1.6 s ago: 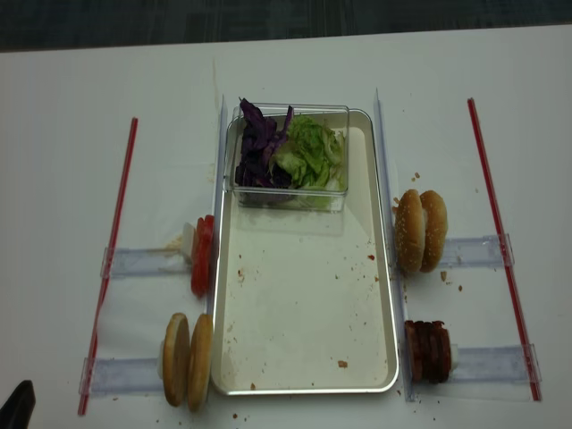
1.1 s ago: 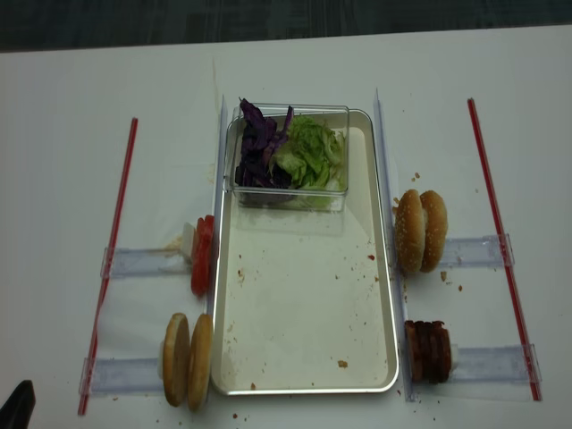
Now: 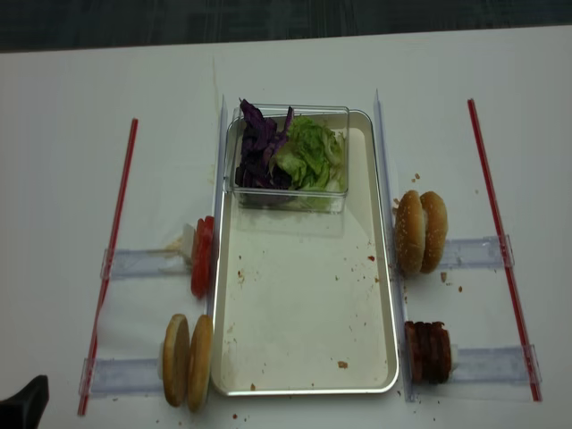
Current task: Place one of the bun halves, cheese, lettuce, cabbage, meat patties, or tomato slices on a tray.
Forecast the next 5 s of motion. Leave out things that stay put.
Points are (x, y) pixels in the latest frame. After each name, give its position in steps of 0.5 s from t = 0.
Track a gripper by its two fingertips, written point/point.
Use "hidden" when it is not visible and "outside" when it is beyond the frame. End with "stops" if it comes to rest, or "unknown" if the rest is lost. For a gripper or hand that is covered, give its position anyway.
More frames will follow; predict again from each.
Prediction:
plain bun half: (200, 362) (200, 362) (200, 362) (200, 362) (200, 362) (200, 362) (201, 360) (205, 342) (209, 319) (201, 273) (155, 261)
robot's left gripper: outside outside/(39, 400) outside/(50, 375) (43, 331)/(93, 329) (145, 344)/(194, 351) (190, 364)/(238, 373) (184, 361)/(229, 370) (194, 359)/(209, 362) (210, 333)/(221, 335) (215, 276)/(227, 278) (146, 259)/(158, 261)

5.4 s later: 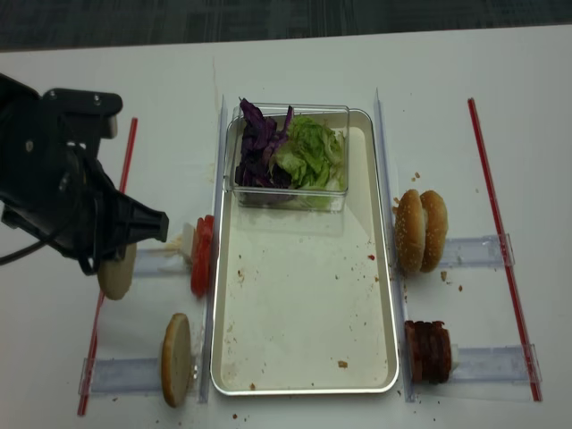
plain bun half: (118, 249) (188, 245) (262, 241) (283, 241) (295, 249) (293, 268) (290, 287) (292, 295) (301, 298) stops
robot's left gripper: (100, 249)/(111, 250) (175, 244)/(184, 244) (287, 237)/(296, 236) (322, 217)/(331, 216) (321, 256)/(329, 255) (311, 287)/(322, 286) (296, 288)/(338, 284) (296, 287)/(338, 283) (297, 276)/(339, 272) (301, 250)/(345, 246) (305, 222)/(353, 219)

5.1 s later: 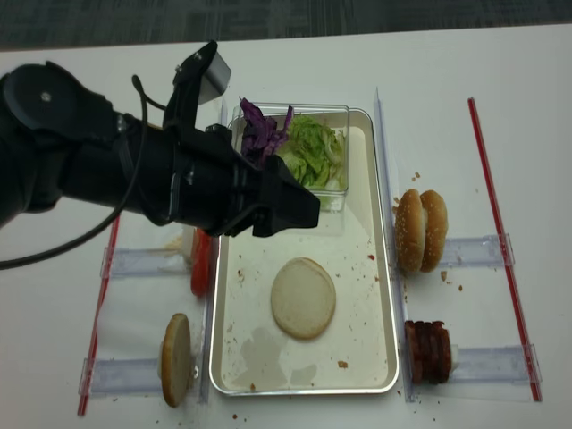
robot's left gripper: (304, 219)/(352, 216) (231, 243)/(283, 250) (137, 253)/(193, 266) (101, 246)/(160, 254) (13, 246)/(74, 239) (3, 263)/(66, 256) outside/(41, 331) outside/(17, 385) outside outside outside

